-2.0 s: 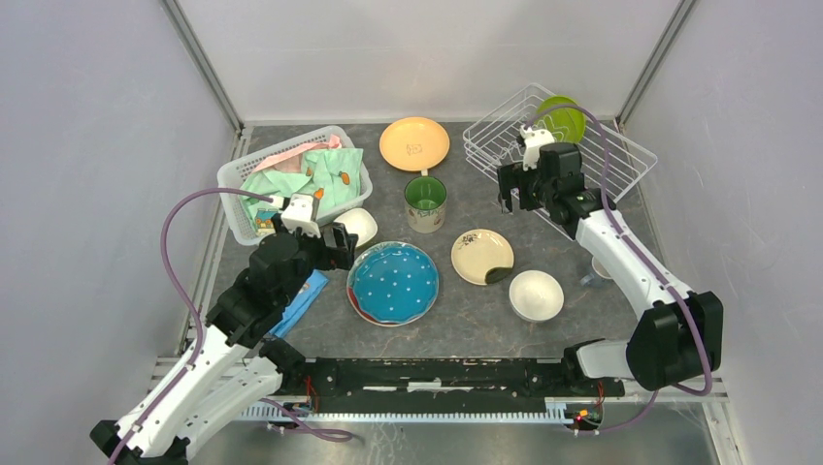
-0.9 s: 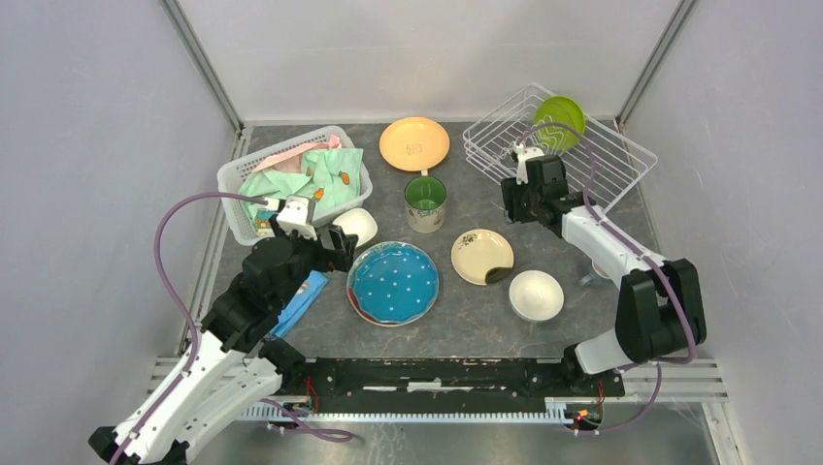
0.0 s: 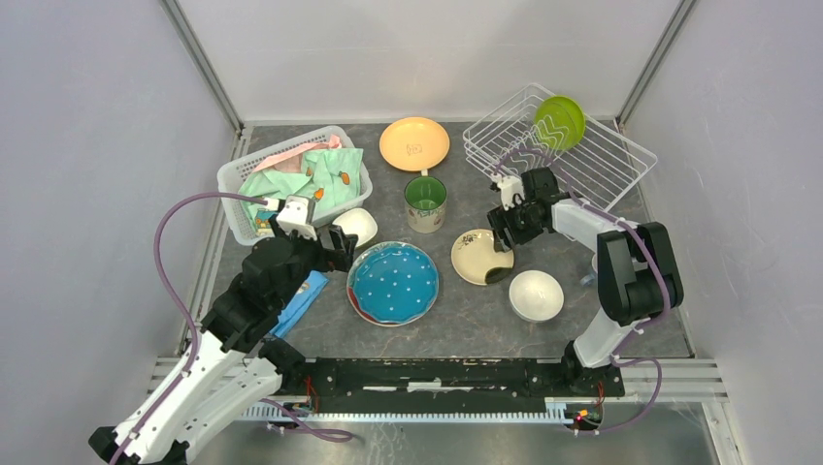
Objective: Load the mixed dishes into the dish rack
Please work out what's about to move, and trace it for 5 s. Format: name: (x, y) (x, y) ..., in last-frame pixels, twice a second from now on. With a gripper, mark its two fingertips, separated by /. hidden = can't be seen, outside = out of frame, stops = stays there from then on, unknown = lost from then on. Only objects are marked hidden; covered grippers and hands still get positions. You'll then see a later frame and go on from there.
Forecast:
cream plate with dark patch: (482, 257) (482, 257) (477, 258) (482, 243) (483, 225) (486, 190) (504, 145) (536, 118) (542, 118) stops
right gripper: (503, 252)/(495, 240) (503, 251)/(498, 241) (500, 244)/(498, 240) (506, 230)/(504, 225) (508, 214)/(505, 209) (514, 182)/(512, 177) (536, 145)/(534, 139) (565, 124)/(563, 118) (565, 123)/(563, 117) stops

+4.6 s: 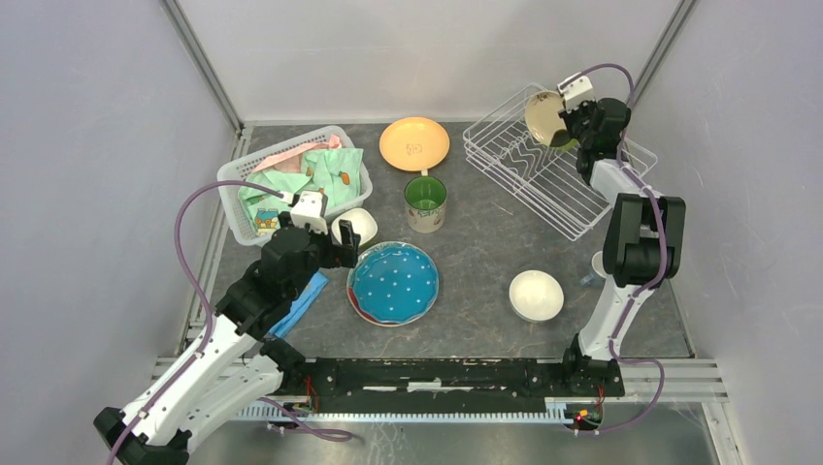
cream plate with dark patch: (549, 118) (540, 123) (536, 138) stops
right gripper: (566, 122)/(562, 116) (558, 126)/(554, 119) (558, 140)/(553, 127) (553, 163)/(550, 147) (545, 189)/(543, 170) (534, 202)/(531, 184) (527, 210)/(525, 192) (525, 220)/(523, 201) (525, 240)/(521, 222) (534, 255)/(524, 237) (542, 270)/(527, 251)

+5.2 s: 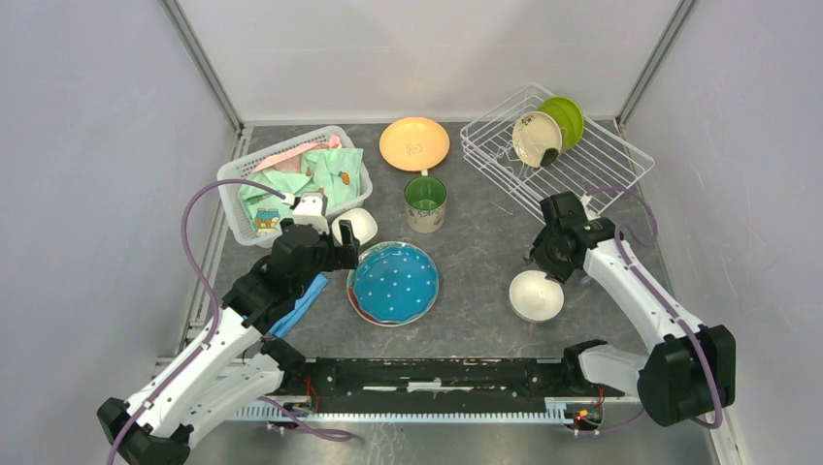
round white bowl: (536, 295) (534, 293) (534, 288) (541, 293) (536, 285) (526, 276) (507, 274) (488, 273) (471, 271) (465, 276) (464, 282)
right gripper: (547, 277)/(529, 258) (537, 285)/(521, 272) (530, 282)/(515, 270) (531, 282)/(517, 274) (520, 279)/(509, 274) (507, 276)/(497, 274) (491, 278)/(486, 275) (474, 279)/(474, 275) (460, 280)/(463, 276) (459, 283)/(462, 279) (462, 288)/(465, 283)

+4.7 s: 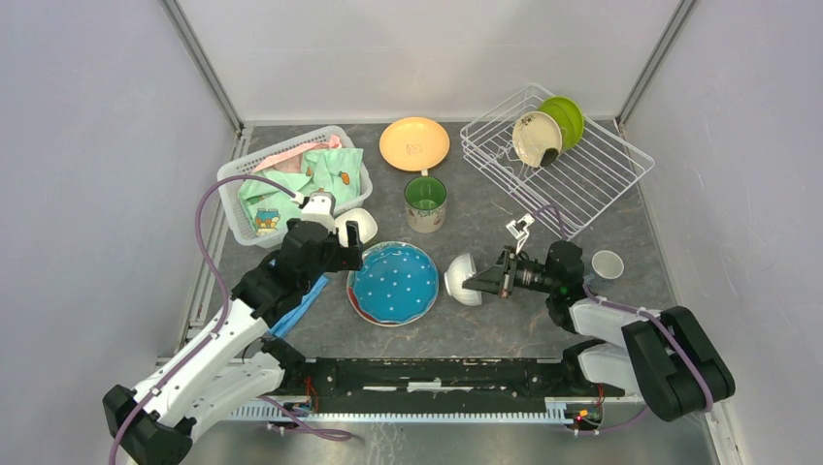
round white bowl: (464, 280) (463, 284) (458, 261) (504, 149) (548, 160) (540, 171) (537, 179) (550, 178) (551, 178) (537, 183) (539, 184)
right gripper: (462, 285)/(464, 281) (463, 290)/(465, 285) (460, 269)/(463, 265) (503, 155)/(507, 151) (546, 154)/(550, 151) (540, 165)/(543, 163) (535, 174)/(539, 172) (541, 172)/(545, 170) (541, 171)/(545, 169) (531, 176)/(535, 173) (538, 176)/(542, 174)

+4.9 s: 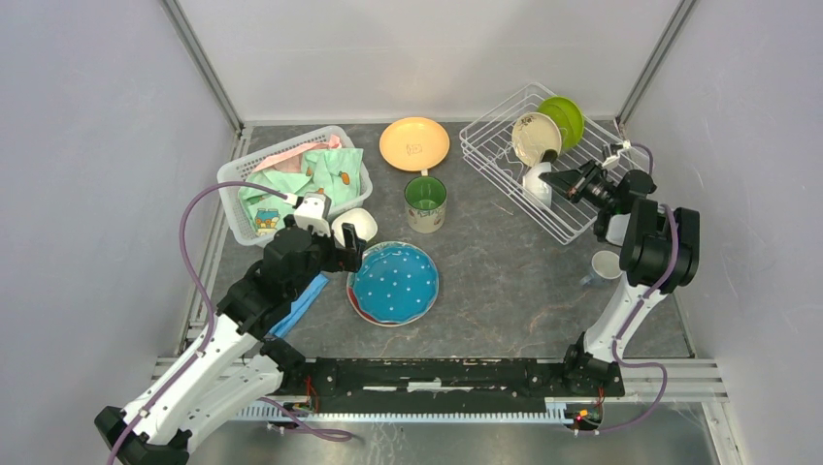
round white bowl: (539, 184) (544, 186) (560, 185) (566, 183) (556, 183) (545, 188) (552, 189) (558, 190) stops
right gripper: (538, 176)/(541, 173) (544, 179)/(548, 176) (553, 179)/(557, 176) (556, 176)/(559, 174) (551, 174)/(555, 172) (546, 177)/(549, 176) (554, 177)/(558, 176) stops

